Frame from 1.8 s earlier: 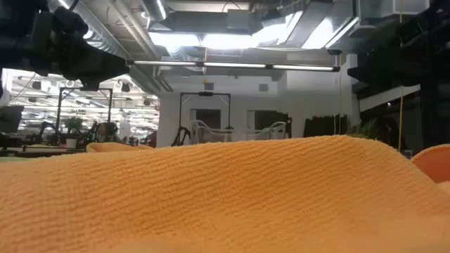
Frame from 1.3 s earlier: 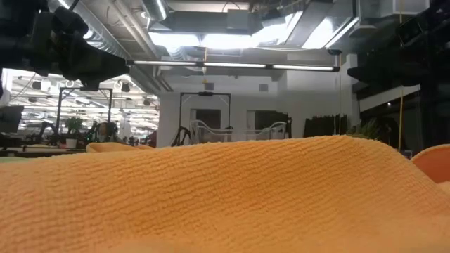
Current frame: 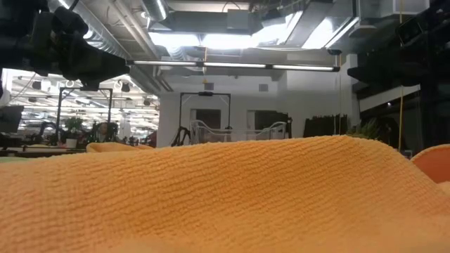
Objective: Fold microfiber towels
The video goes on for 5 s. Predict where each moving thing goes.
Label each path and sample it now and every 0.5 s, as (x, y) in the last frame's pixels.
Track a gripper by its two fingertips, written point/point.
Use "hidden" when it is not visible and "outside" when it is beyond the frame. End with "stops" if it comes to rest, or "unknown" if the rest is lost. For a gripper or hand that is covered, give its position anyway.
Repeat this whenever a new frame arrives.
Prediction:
robot's left gripper: (129, 70)/(124, 63) (129, 70)/(124, 64) (129, 69)/(125, 63) (131, 42)/(128, 33) (131, 43)/(129, 31) (130, 50)/(130, 39) (130, 55)/(130, 37) (132, 61)/(133, 43) (133, 63)/(134, 46) (131, 68)/(134, 52) (131, 69)/(134, 54)
robot's right gripper: (367, 62)/(348, 73) (367, 60)/(348, 70) (364, 52)/(349, 77) (345, 59)/(343, 82) (347, 36)/(343, 61) (347, 39)/(343, 63) (346, 42)/(343, 66) (334, 23)/(332, 50) (340, 72)/(328, 98) (366, 154)/(354, 169) (347, 197)/(338, 191)

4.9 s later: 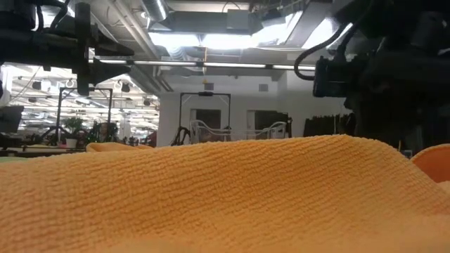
teal microfiber towel: hidden hidden hidden hidden (307, 108) (296, 107) (292, 107) (286, 101) (271, 87) (263, 75) (282, 72)
robot's left gripper: (131, 69)/(134, 54) (131, 69)/(134, 54) (131, 68)/(134, 54) (134, 40)/(136, 26) (191, 4)/outside (215, 56)/(213, 41) (202, 139)/(198, 136) (197, 159)/(195, 162) (199, 134)/(199, 134) (215, 0)/(215, 0) (209, 18)/(209, 18)
robot's right gripper: (348, 189)/(340, 188) (351, 202)/(343, 192) (344, 195)/(344, 194) (308, 85)/(308, 86) (259, 16)/(259, 16) (250, 10)/(250, 11) (250, 10)/(250, 10) (250, 9)/(250, 10) outside outside outside

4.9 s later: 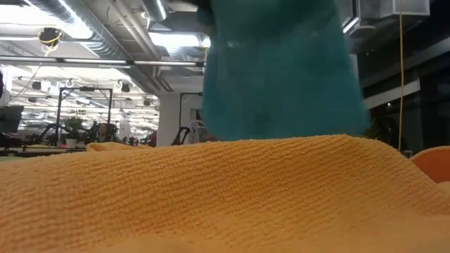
teal microfiber towel: (281, 74) (285, 65) (286, 115) (274, 94) (262, 111) (284, 108) (278, 84) (262, 115) (284, 122) (297, 141) (301, 152)
robot's left gripper: (211, 15)/(211, 15) outside (234, 83)/(234, 83) (240, 28)/(240, 28) (169, 87)/(169, 87) (210, 70)/(210, 70) (222, 29)/(222, 29) (160, 97)/(160, 97) (190, 100)/(190, 100) (220, 135)/(220, 135) (231, 132)/(231, 132)
robot's right gripper: outside outside (322, 74)/(322, 74) (300, 29)/(300, 29) (305, 58)/(305, 58) (309, 60)/(309, 60) (304, 14)/(304, 14) (313, 63)/(313, 63) (329, 78)/(329, 78) (349, 113)/(350, 113) (355, 136)/(357, 136)

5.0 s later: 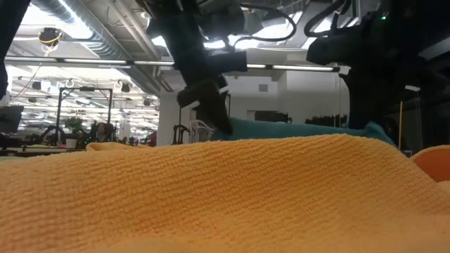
teal microfiber towel: (301, 152) hidden hidden hidden hidden hidden (298, 171) stops
orange microfiber towel: (232, 200) (232, 200) (232, 200) (232, 200) (181, 189) (117, 176) (64, 162) (56, 158) stops
robot's left gripper: (231, 132)/(231, 132) (234, 131)/(234, 133) (224, 97)/(227, 96) (226, 86)/(224, 77) (352, 43)/(365, 14) (168, 208)/(170, 214) (34, 112)/(23, 113) (186, 12)/(195, 3) (316, 90)/(327, 80) (337, 137)/(351, 133) (323, 159)/(338, 157)
robot's right gripper: (355, 136)/(357, 136) (377, 140)/(388, 138) (370, 111)/(390, 112) (356, 74)/(371, 81) (348, 58)/(360, 64) (354, 22)/(360, 33) (370, 21)/(371, 34) (389, 18)/(387, 31) outside/(416, 19) outside/(409, 22) (414, 2)/(405, 23)

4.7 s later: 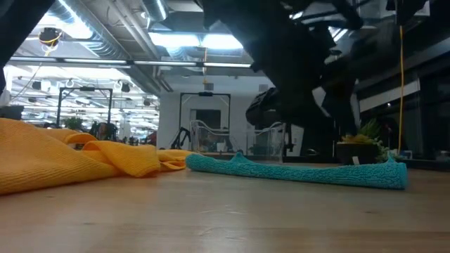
teal microfiber towel: (298, 171) (299, 172) (300, 173) (287, 177) (264, 183) (266, 182) (273, 181) (277, 180) (282, 178) (286, 176) (286, 176)
robot's left gripper: (342, 140)/(357, 136) (320, 169)/(335, 168) (343, 181)/(361, 180) (266, 207)/(282, 210) (204, 150)/(217, 148) (210, 146)/(224, 145) (250, 171)/(260, 172) (279, 148)/(287, 147) (239, 6)/outside outside (178, 2)/outside
robot's right gripper: (414, 1)/(405, 23) (414, 2)/(405, 23) (411, 3)/(404, 24) outside/(416, 18) outside/(428, 11) outside/(424, 3) outside/(400, 6) outside/(400, 5) outside outside (372, 13)/(348, 38)

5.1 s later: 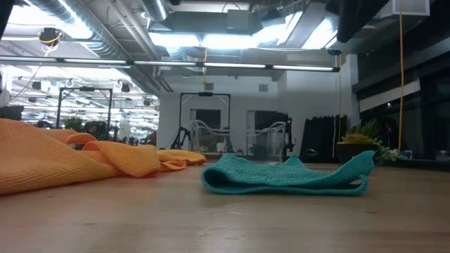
robot's left gripper: outside outside (190, 28)/outside (222, 65)/(213, 35) (275, 98)/(285, 76) (240, 117)/(237, 101) (250, 121)/(249, 106) (232, 151)/(230, 148) (233, 191)/(227, 199) (218, 192)/(212, 203) (221, 192)/(221, 192)
robot's right gripper: (366, 18)/(343, 43) (357, 32)/(335, 55) (351, 30)/(321, 60) (381, 107)/(336, 122) outside/(389, 106) (433, 127)/(361, 137) (419, 149)/(351, 150) (409, 190)/(350, 180) (391, 224)/(336, 201) (376, 224)/(348, 210) (365, 217)/(360, 215)

